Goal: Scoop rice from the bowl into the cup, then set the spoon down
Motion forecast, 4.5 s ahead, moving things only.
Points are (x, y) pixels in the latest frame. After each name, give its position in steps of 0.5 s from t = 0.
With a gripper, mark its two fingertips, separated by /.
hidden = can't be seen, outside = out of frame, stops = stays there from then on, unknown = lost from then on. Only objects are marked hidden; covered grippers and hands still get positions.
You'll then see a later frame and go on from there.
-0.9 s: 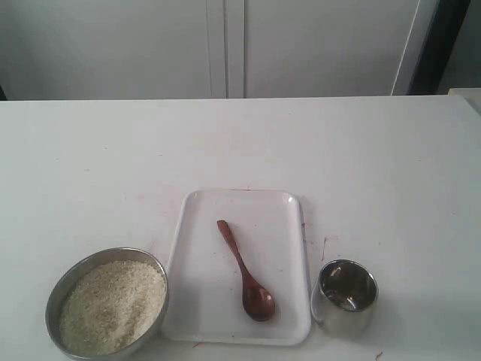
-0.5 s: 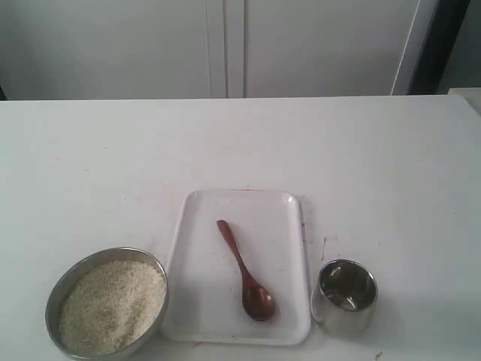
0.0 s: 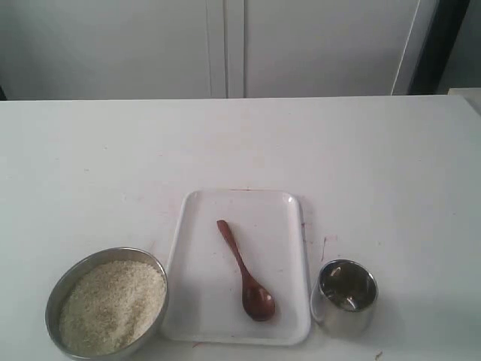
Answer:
robot's right gripper: outside (449, 283)/(449, 283) (443, 286)/(444, 286) (438, 297)/(438, 297) (437, 298)/(437, 298) (478, 265)/(478, 265) outside stops

